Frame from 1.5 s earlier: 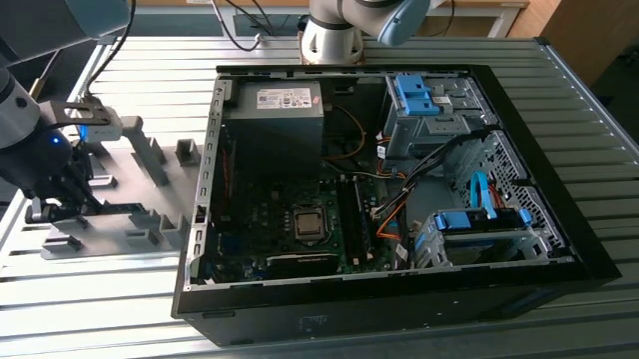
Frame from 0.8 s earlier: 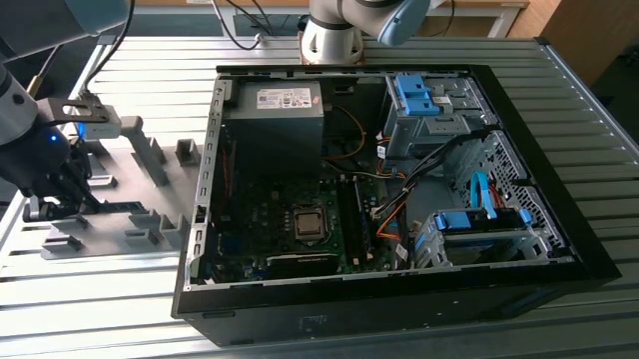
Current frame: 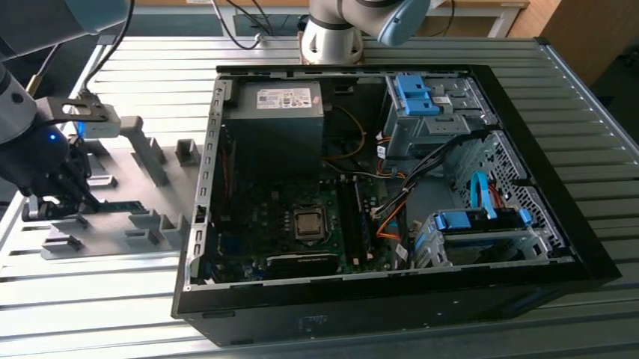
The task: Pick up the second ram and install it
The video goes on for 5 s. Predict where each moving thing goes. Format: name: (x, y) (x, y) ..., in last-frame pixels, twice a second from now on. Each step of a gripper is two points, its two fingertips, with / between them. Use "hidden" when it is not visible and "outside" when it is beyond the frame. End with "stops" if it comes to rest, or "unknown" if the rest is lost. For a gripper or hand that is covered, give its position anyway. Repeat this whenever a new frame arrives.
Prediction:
RAM stick: (99, 209) (97, 208) (96, 206) (95, 204) (94, 204) (93, 203) (92, 202) (91, 201) (89, 199) stops
gripper: (94, 215)/(93, 217) (94, 214)/(93, 217) (92, 213)/(92, 216) (90, 211)/(89, 213) (90, 210)/(89, 213) (89, 210)/(88, 212) (88, 209)/(87, 212) (87, 208)/(86, 211) (86, 207)/(85, 209) stops

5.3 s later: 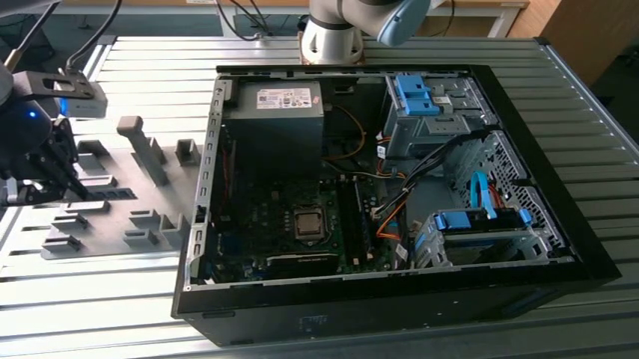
RAM stick: (85, 196) (84, 195) (83, 194) (82, 193) (80, 192) (79, 190) (78, 188) (77, 187) stops
gripper: (82, 203)/(81, 206) (81, 202)/(80, 205) (80, 201)/(79, 204) (79, 200)/(78, 203) (77, 199)/(76, 202) (76, 198)/(75, 200) (74, 196)/(73, 199) (73, 195)/(72, 198) (71, 194)/(70, 196) stops

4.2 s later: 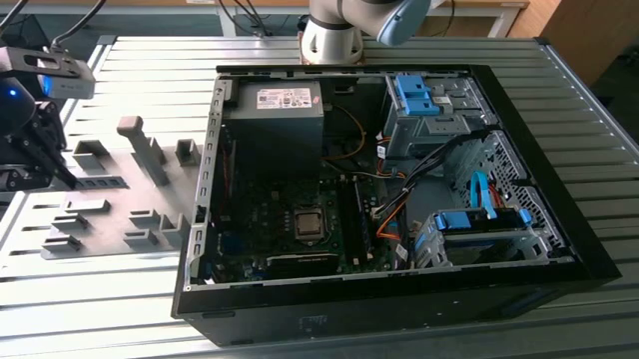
RAM stick: (75, 185) (74, 184) (73, 183) (72, 182) (71, 181) (70, 180) (69, 180) (68, 178) (66, 176) stops
gripper: (71, 193)/(70, 196) (69, 192)/(68, 195) (68, 190)/(67, 193) (67, 189)/(66, 192) (66, 189)/(65, 191) (65, 188)/(64, 191) (65, 187)/(64, 190) (64, 187)/(63, 189) (62, 184)/(60, 187) stops

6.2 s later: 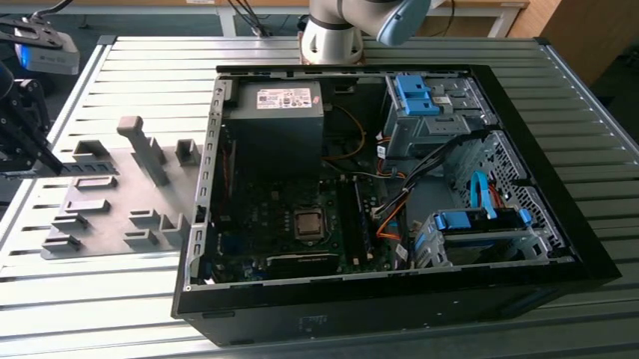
RAM stick: (61, 171) (60, 170) (59, 168) (58, 167) (56, 165) (55, 164) (54, 162) (53, 161) (51, 158) (49, 156) (47, 153)
gripper: (56, 179)/(55, 182) (55, 178)/(54, 181) (54, 177)/(52, 180) (52, 176)/(51, 179) (51, 175)/(50, 178) (50, 174)/(48, 176) (48, 172)/(47, 175) (46, 171)/(45, 173) (44, 169)/(43, 172) (42, 166)/(40, 169) (39, 164)/(38, 167)

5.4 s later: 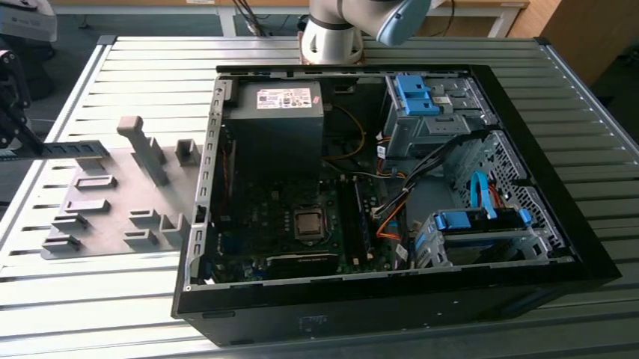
RAM stick: (46, 152) (42, 149) (38, 146) (33, 143) (29, 140) (27, 137) (23, 133) (19, 129) (16, 125) stops
gripper: (37, 162)/(36, 165) (34, 160)/(33, 163) (32, 157)/(30, 160) (29, 154)/(27, 157) (26, 152)/(24, 155) (23, 149)/(21, 152) (19, 145)/(18, 148) (15, 141)/(14, 144) (11, 137)/(9, 140) (8, 134)/(6, 137) (7, 134)/(5, 137)

